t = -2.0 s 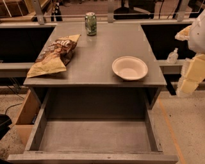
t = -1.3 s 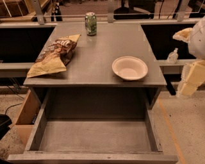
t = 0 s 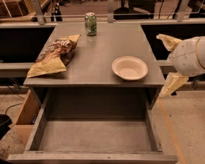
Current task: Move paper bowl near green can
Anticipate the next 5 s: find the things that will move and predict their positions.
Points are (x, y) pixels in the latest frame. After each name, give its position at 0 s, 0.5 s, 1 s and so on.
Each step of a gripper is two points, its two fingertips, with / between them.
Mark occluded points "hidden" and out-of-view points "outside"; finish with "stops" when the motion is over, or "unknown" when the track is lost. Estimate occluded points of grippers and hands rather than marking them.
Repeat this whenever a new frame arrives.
white paper bowl: (130, 68) (130, 68) (130, 68) (130, 68) (130, 68) (130, 68) (130, 68) (130, 64) (131, 60) (133, 56) (132, 46)
robot gripper: (157, 37)/(160, 95) (157, 33)/(154, 91) (154, 34)/(147, 90) (148, 36)/(141, 90) (144, 38)/(137, 90) (140, 39)/(133, 90) (135, 45)/(130, 86) (134, 55)/(126, 75) (130, 60)/(126, 69) (127, 62)/(127, 65) (126, 54)/(126, 57)

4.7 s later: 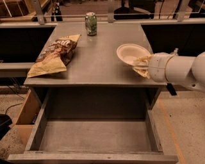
white paper bowl: (134, 55) (131, 42) (123, 31) (116, 21) (117, 16) (119, 19) (121, 24) (123, 25) (121, 21) (118, 23) (116, 24)
robot gripper: (127, 62)/(127, 65) (126, 50)/(126, 53) (120, 39)/(121, 42) (116, 29)/(116, 32) (117, 25)/(117, 28) (118, 26)/(119, 29) (120, 30)/(121, 32) (123, 30)/(123, 32) (120, 27)/(120, 29) (116, 28)/(117, 30) (115, 29)/(115, 31)

